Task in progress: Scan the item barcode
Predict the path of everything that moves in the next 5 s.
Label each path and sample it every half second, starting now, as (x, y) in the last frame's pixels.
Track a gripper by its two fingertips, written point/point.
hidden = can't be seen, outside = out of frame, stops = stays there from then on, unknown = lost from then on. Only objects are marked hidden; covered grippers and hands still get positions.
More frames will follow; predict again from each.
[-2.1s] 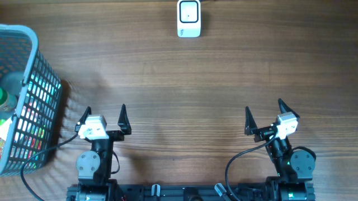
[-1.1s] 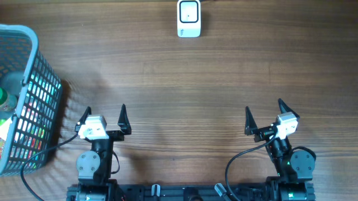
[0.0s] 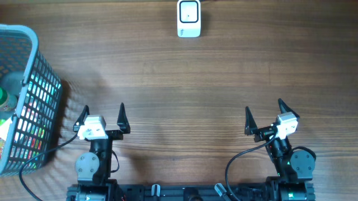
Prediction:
robot's left gripper: (90, 107)/(120, 105) (98, 106)/(127, 107) (101, 101)/(130, 104) (89, 78)/(123, 78) (81, 83)/(112, 72) outside/(3, 73) outside (0, 124)/outside (14, 131)/(1, 107) (20, 127)/(5, 106) (29, 131)/(15, 112)

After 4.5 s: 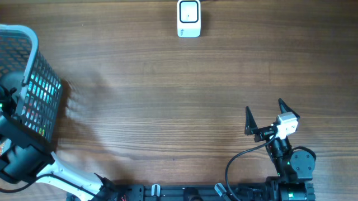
robot's left gripper: (20, 127)/(5, 106) (29, 131)/(15, 112) (32, 131)/(23, 118) (20, 120)/(12, 104) outside outside (25, 101)/(19, 76) (27, 106)/(21, 82) (33, 110)/(29, 91) (31, 107)/(28, 94) (11, 97)/(6, 83)

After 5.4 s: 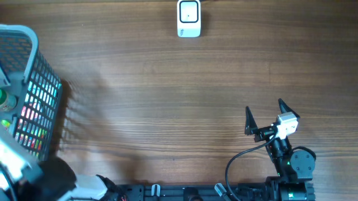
white and blue packet: (1, 77) (69, 74) (138, 71) (194, 99) (204, 116) (201, 115) stops
robot's left gripper: outside (27, 76)/(18, 53) (121, 75)/(131, 58) (179, 100)/(190, 90) (191, 110)/(206, 95) (183, 112)/(200, 95) (126, 78)/(144, 50) outside outside outside outside

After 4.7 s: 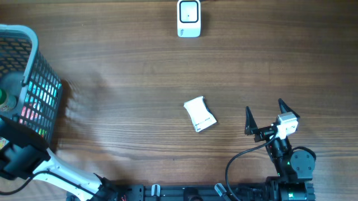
robot's left gripper: outside outside outside outside outside (17, 93)/(22, 81) (28, 103)/(33, 92) (25, 108)/(35, 84) (26, 111)/(38, 87) outside/(14, 78) outside

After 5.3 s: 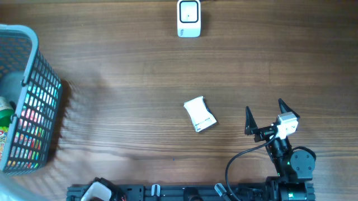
jar with green lid: (4, 111) (4, 111) (4, 111) (4, 111) (4, 111) (4, 111) (4, 111) (4, 108) (26, 95) (78, 69) (130, 66)
robot's left gripper: outside outside outside/(1, 102) outside/(1, 102) outside/(3, 101) outside/(4, 101) outside/(10, 100) (1, 119)/(12, 106) outside (19, 40)/(41, 28) (128, 69)/(146, 67)

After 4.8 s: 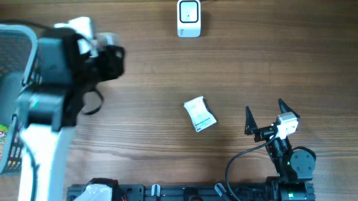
jar with green lid: (109, 53) (161, 87) (176, 111) (171, 109) (171, 109) (173, 110) stops
teal and white packet: hidden (37, 103) (37, 103) (37, 103) (37, 103) (37, 103) (37, 103) (37, 103) (36, 104) (28, 106) (19, 108)
robot's left gripper: (102, 57)/(121, 52) (156, 89)/(172, 89) (167, 112)/(185, 112) (140, 74)/(173, 73) outside/(26, 51) outside outside (23, 125)/(18, 103) (25, 126)/(20, 108) (28, 124)/(24, 108) (24, 126)/(23, 121)

